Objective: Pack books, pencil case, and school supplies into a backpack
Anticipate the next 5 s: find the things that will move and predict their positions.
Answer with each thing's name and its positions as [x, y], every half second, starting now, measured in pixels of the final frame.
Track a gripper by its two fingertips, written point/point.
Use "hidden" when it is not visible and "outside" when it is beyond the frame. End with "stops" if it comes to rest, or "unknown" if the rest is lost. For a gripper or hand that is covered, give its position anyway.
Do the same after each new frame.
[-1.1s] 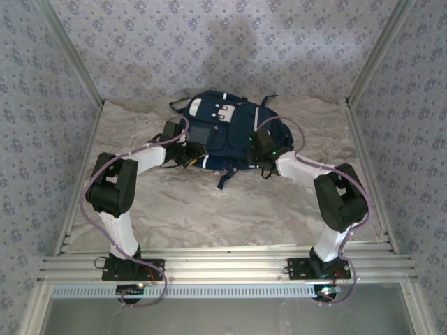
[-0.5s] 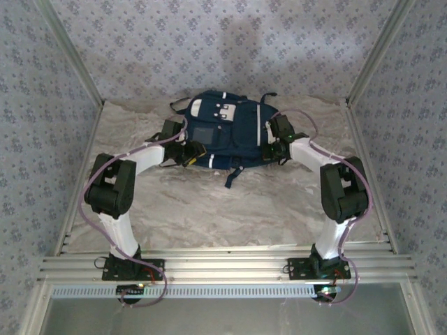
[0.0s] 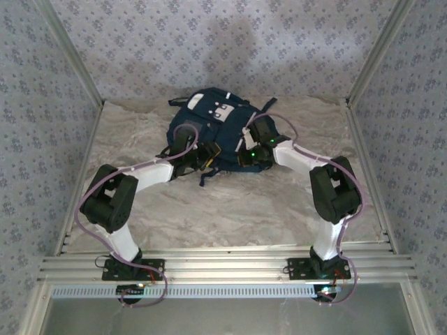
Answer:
navy blue backpack: [223, 131] [219, 132] [216, 133] [214, 135] [210, 141] [216, 146] [218, 146] [218, 144] [220, 142] stops
left gripper: [212, 160]/[210, 163] [210, 163]/[207, 165] [207, 165]/[204, 167] [197, 165]/[194, 167] [179, 162]/[176, 164] [175, 146]/[173, 148] [181, 150]/[178, 155] [189, 159]/[186, 167] [193, 167]/[189, 172] [190, 168]/[186, 169] [188, 167]/[184, 168]
right gripper: [243, 165]/[240, 162] [235, 167]/[232, 163] [232, 167]/[229, 164] [246, 162]/[243, 160] [244, 161]/[241, 158] [217, 177]/[211, 175] [211, 179]/[204, 177] [209, 178]/[203, 176] [214, 177]/[208, 175] [237, 174]/[233, 172] [235, 179]/[231, 176]

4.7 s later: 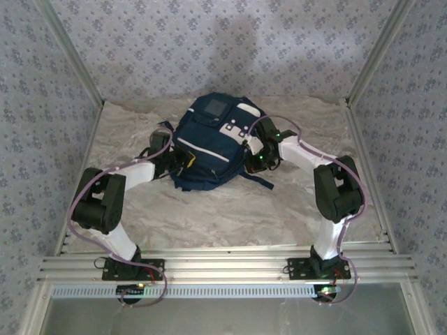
left gripper: [188, 167]/[184, 168] [188, 167]/[184, 168] [187, 166]/[184, 168] [187, 166]/[183, 167] [188, 166]/[184, 167] [187, 166]/[183, 167] [185, 166]/[181, 167] [181, 157]/[172, 166] [172, 156]/[153, 166] [161, 158]/[132, 167] [150, 160]/[112, 167]
right gripper: [250, 172]/[247, 170] [224, 184]/[220, 180] [220, 184]/[217, 181] [221, 183]/[218, 181] [237, 178]/[233, 174] [244, 167]/[240, 162] [251, 158]/[248, 150] [284, 173]/[283, 160] [294, 172]/[305, 163] [296, 166]/[322, 163] [298, 159]/[338, 163]

